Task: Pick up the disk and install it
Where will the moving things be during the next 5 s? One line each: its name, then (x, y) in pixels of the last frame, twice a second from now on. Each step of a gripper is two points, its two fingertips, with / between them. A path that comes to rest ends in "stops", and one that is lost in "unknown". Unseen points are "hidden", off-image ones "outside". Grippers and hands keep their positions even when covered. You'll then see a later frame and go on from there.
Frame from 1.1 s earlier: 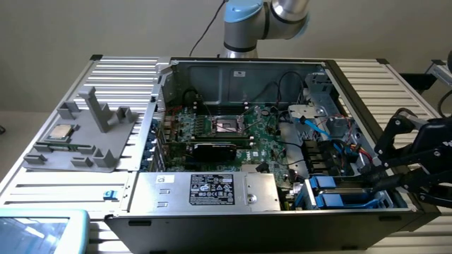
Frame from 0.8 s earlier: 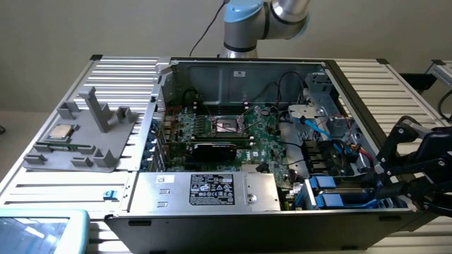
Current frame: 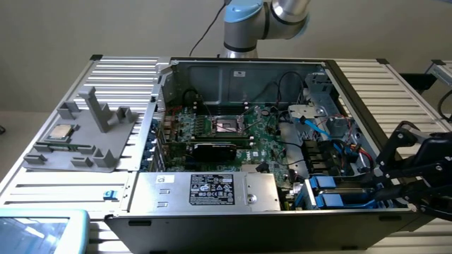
gripper: (378, 195)/(367, 183) (379, 193)/(369, 181) (375, 191)/(365, 179) (375, 190)/(365, 178) (372, 187)/(363, 175) (372, 186)/(363, 174) (374, 189)/(365, 177) stops

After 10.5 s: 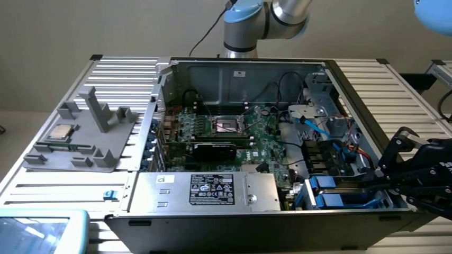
gripper: (371, 184)/(368, 181) (371, 184)/(369, 181) (375, 180)/(373, 177) (377, 183)/(374, 179) (378, 188)/(375, 185) (378, 187)/(375, 184) (377, 186)/(374, 183) (375, 186)/(372, 183) (375, 187)/(372, 184) (377, 189)/(374, 186) (378, 190)/(375, 187)

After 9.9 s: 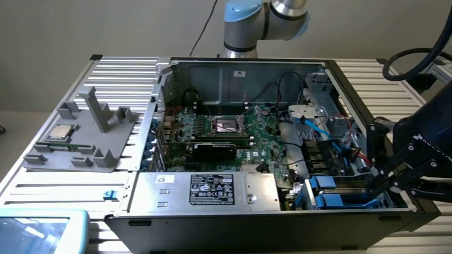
gripper: (375, 191)/(371, 188) (374, 186)/(370, 183) (373, 185)/(370, 182) (373, 185)/(370, 182) (373, 185)/(370, 181) (372, 185)/(369, 181) (370, 184)/(367, 181) (369, 184)/(366, 181) stops

